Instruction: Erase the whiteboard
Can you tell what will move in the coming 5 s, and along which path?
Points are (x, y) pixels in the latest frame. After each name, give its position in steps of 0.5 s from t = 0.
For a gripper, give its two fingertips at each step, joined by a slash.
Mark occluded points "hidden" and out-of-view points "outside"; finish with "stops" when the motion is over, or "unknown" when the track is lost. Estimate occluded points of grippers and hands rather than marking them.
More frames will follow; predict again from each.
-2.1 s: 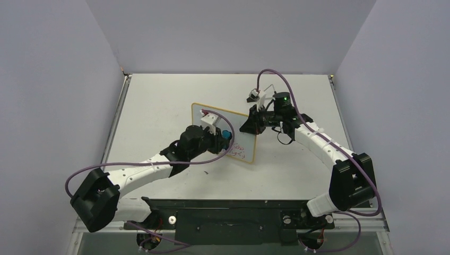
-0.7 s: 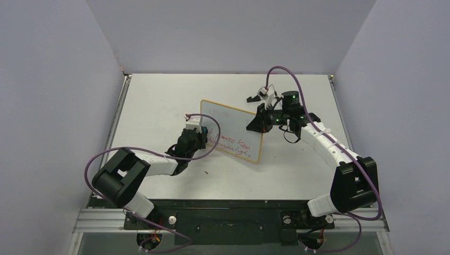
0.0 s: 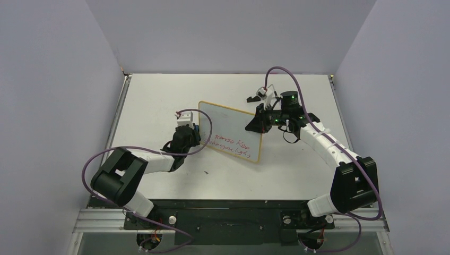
blue eraser: (197, 130) (193, 135) (191, 137) (193, 144) (193, 142) (192, 136) (194, 133) (196, 136) (198, 139) stops
robot's left gripper: (194, 133)/(198, 133) (191, 138)/(194, 138) (191, 143)/(195, 143) (190, 144)/(194, 144) (192, 144)/(195, 144) (192, 139)/(195, 139) (193, 134)/(196, 134) (197, 137)/(200, 137) (191, 140)/(194, 139) (195, 143)/(199, 143) (197, 143)/(200, 143)

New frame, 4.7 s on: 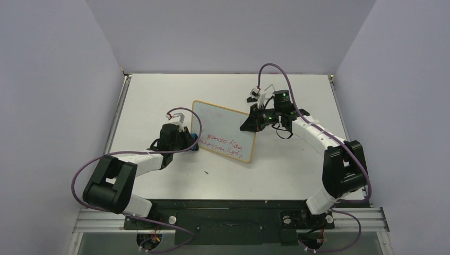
blue eraser: (194, 140) (205, 140) (204, 137) (203, 134) (211, 136) (215, 138) (202, 135) (210, 140) (214, 142) (209, 136) (218, 141)
robot's left gripper: (192, 141)/(195, 141) (204, 141)/(207, 142) (201, 137)/(205, 137) (205, 137)/(208, 137) (200, 132)/(204, 132) (211, 139)/(215, 140) (203, 138)/(207, 138) (203, 140)/(206, 140) (213, 143)/(216, 144) (204, 137)/(207, 137) (216, 143)/(219, 143)

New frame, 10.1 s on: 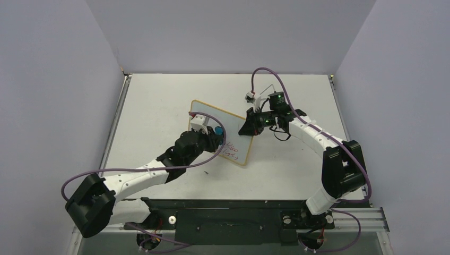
blue eraser: (219, 133) (221, 146) (232, 150) (231, 149) (231, 149) (235, 153) (231, 153) (227, 153) (234, 155) (230, 152) (234, 152)
robot's left gripper: (218, 135)/(222, 136) (218, 148)/(222, 149) (228, 151)/(232, 152) (220, 144)/(223, 145) (228, 150)/(232, 151) (231, 153)/(234, 154) (219, 149)/(223, 150) (225, 155)/(229, 156) (227, 156)/(231, 157) (224, 151)/(228, 152) (234, 154)/(238, 156)

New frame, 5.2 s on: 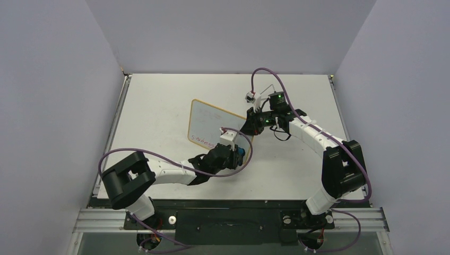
blue eraser: (240, 154) (239, 158) (230, 156) (219, 151) (228, 156) (244, 158) (236, 155) (236, 152) (239, 152) (239, 153) (231, 150)
robot's left gripper: (237, 155)/(240, 156) (230, 156)/(233, 157) (228, 157)/(232, 158) (216, 155)/(220, 156) (229, 156)/(233, 158) (243, 158)/(246, 160) (225, 150)/(228, 151) (238, 155)/(241, 157) (225, 149)/(228, 150) (239, 155)/(243, 156) (226, 150)/(229, 151)

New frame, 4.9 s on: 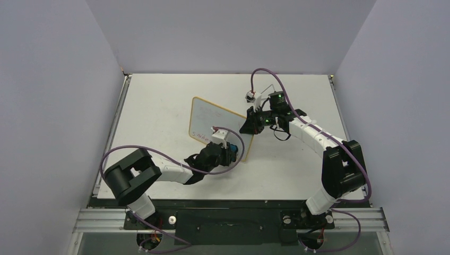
blue eraser: (233, 151) (224, 148) (237, 150) (232, 146) (233, 147) (223, 142) (193, 127) (191, 143) (192, 142) (194, 139) (203, 139)
robot's left gripper: (230, 151)/(234, 152) (218, 148)/(222, 149) (242, 153)/(246, 155) (224, 145)/(228, 146) (226, 146)/(229, 147) (240, 152)/(243, 154) (192, 128)/(196, 128) (188, 145)/(192, 146) (190, 146)/(194, 146) (191, 142)/(195, 142) (200, 141)/(203, 141)
robot's right gripper: (240, 131)/(240, 131) (239, 133)/(240, 132) (241, 131)/(241, 131) (241, 130)/(241, 129) (240, 131)/(241, 130) (241, 130)/(242, 130) (242, 132)/(242, 132) (247, 134)/(248, 133) stops

